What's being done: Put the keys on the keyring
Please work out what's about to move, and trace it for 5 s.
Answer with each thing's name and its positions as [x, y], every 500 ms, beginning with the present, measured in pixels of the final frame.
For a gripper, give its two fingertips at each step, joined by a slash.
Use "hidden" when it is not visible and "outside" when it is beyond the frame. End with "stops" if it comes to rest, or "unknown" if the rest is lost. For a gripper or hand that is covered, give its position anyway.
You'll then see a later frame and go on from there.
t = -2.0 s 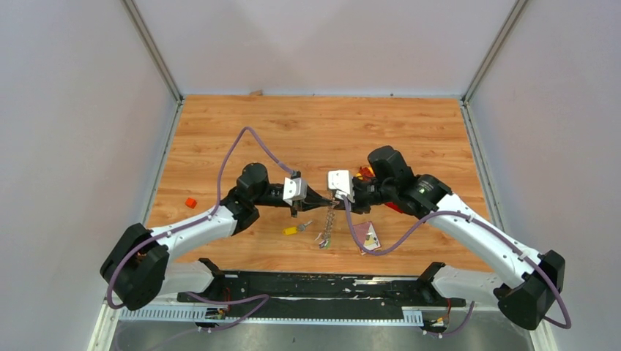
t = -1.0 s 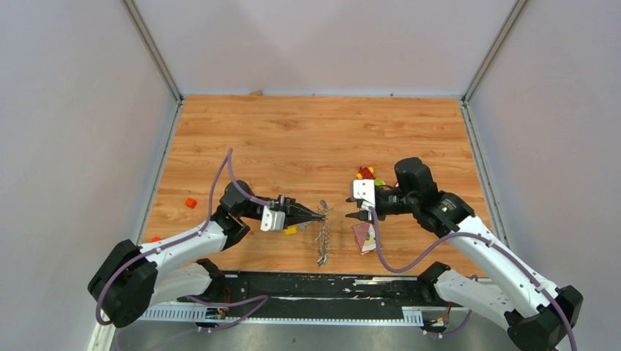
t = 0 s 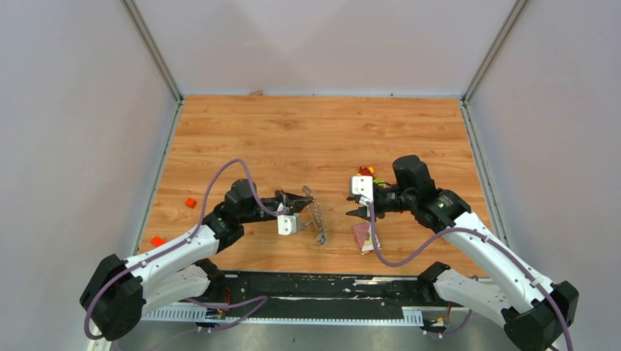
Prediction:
large metal keyring: [315, 213] [308, 197] [302, 185] [294, 177] [285, 169] [264, 161] [261, 159] [262, 161] [265, 163] stops
robot's left gripper: [313, 200]/[313, 200] [309, 184]/[309, 184] [302, 171]/[302, 171] [301, 172]/[301, 172] [280, 150]/[280, 150] [254, 141]/[254, 141] [255, 141]/[255, 141] [255, 142]/[255, 142] [258, 144]/[258, 144] [260, 146]/[260, 146] [262, 148]/[262, 148]
robot's right gripper: [346, 213]/[346, 201] [346, 209]/[347, 197] [346, 209]/[347, 197] [346, 209]/[346, 196] [335, 216]/[335, 202] [309, 226]/[306, 216] [300, 232]/[298, 224] [300, 229]/[299, 227] [298, 227]/[298, 227] [305, 229]/[305, 228] [309, 234]/[308, 230]

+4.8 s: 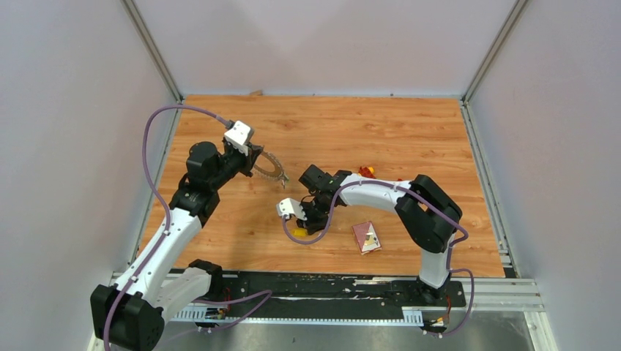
large metal keyring: [268, 165] [270, 166] [270, 166] [270, 167] [270, 167] [271, 168] [276, 173] [286, 182] [295, 190] [302, 192] [307, 195]
robot's left gripper: [261, 148]/[261, 148] [262, 148]/[262, 148] [262, 148]/[262, 148] [262, 148]/[262, 148] [263, 149]/[263, 149] [263, 149]/[263, 149] [263, 150]/[263, 150] [276, 156]/[276, 156] [296, 174]/[296, 174] [305, 181]/[305, 181] [305, 183]/[305, 183]
robot's right gripper: [309, 234]/[308, 231] [308, 235]/[307, 230] [307, 233]/[306, 230] [307, 231]/[306, 228] [307, 231]/[306, 228] [307, 231]/[306, 228] [306, 230]/[306, 229] [308, 216]/[308, 215] [323, 195]/[323, 194] [319, 191]/[319, 190] [313, 190]/[313, 190]

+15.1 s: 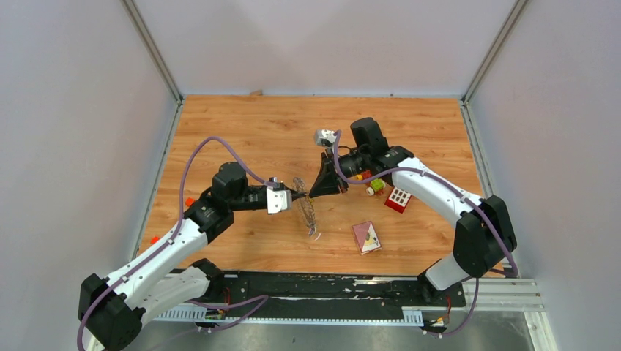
large metal keyring: [306, 206] [308, 207] [308, 209] [307, 212] [307, 215] [308, 216] [308, 219] [309, 218] [312, 213] stops
robot's left gripper: [306, 195]/[306, 195] [306, 197]/[306, 197] [306, 199]/[306, 199] [306, 202]/[306, 202] [307, 207]/[307, 207] [307, 208]/[307, 208] [307, 210]/[307, 210] [308, 214]/[308, 214] [311, 207]/[311, 207] [315, 194]/[315, 194] [315, 193]/[315, 193]
robot's right gripper: [310, 193]/[310, 193] [310, 194]/[310, 193] [311, 194]/[310, 194] [310, 197]/[310, 196] [311, 201]/[311, 201] [311, 202]/[311, 202] [311, 205]/[310, 204] [309, 204]/[308, 203] [320, 198]/[319, 190] [330, 201]/[328, 189] [324, 200]/[323, 190]

